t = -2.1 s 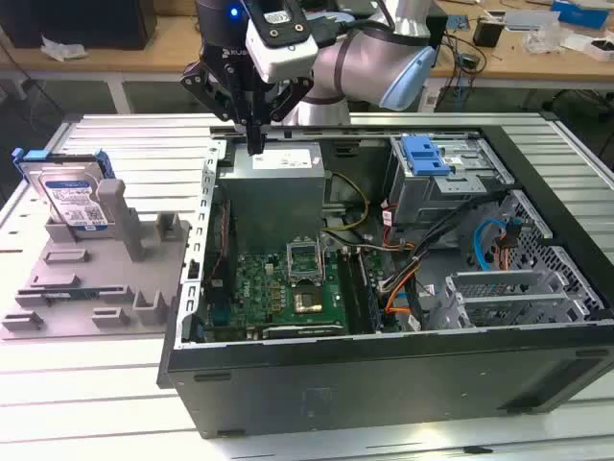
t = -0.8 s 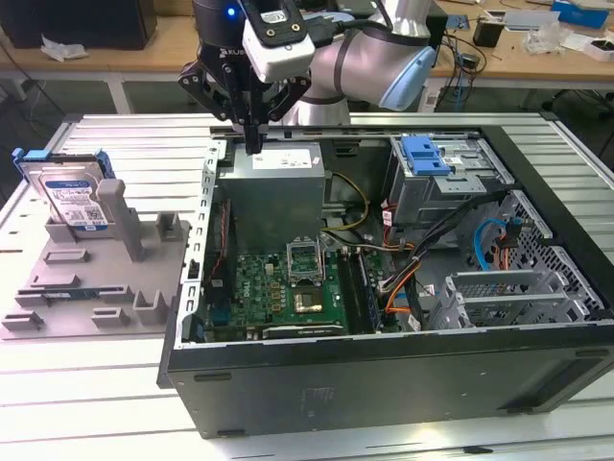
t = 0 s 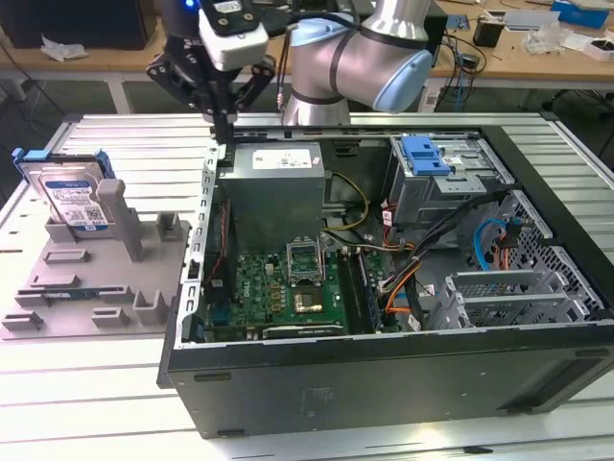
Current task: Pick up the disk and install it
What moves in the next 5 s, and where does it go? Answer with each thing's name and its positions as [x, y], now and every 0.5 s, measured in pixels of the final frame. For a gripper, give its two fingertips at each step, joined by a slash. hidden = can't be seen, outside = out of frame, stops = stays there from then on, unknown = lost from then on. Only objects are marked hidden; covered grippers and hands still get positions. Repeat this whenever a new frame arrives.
gripper: [233, 144]/[232, 144] [216, 141]/[216, 141] [199, 137]/[199, 137] [176, 134]/[176, 134] [149, 133]/[148, 133] [125, 131]/[124, 131] [105, 128]/[104, 128] [84, 124]/[83, 124] [76, 122]/[75, 122] stops

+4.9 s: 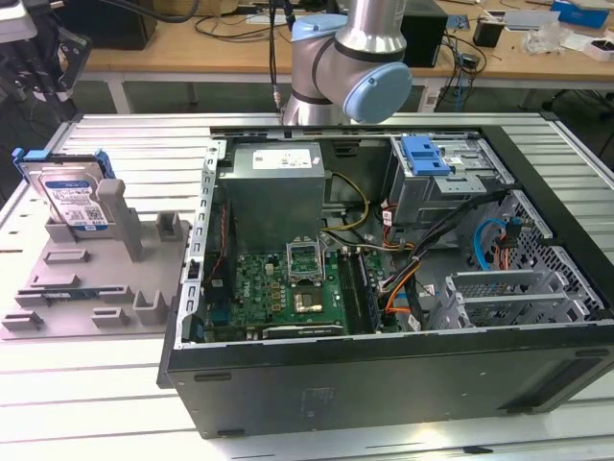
gripper: [75, 122]/[74, 122] [73, 122]/[73, 122] [69, 122]/[68, 122] [67, 123]/[67, 123] [66, 125]/[65, 125] [64, 125]/[64, 125] [68, 124]/[57, 127] [75, 122]/[47, 129] stops

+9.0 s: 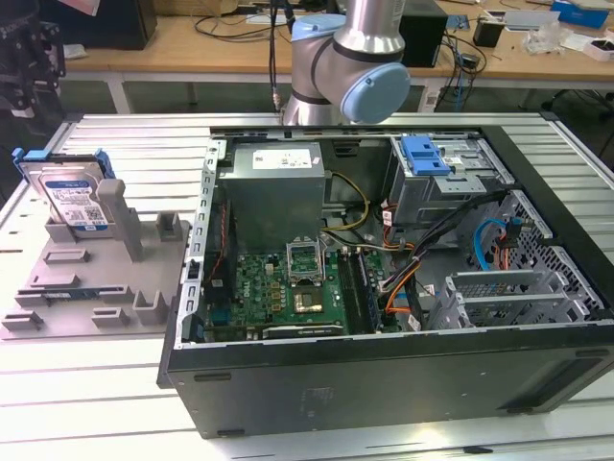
gripper: [64, 124]/[50, 138] [64, 122]/[51, 136] [63, 123]/[51, 136] [55, 124]/[44, 137] [52, 127]/[41, 140] [47, 131]/[36, 144] [48, 135]/[38, 148] [51, 138]/[40, 152] [52, 142]/[41, 156] [52, 145]/[42, 158] [54, 148]/[44, 162]

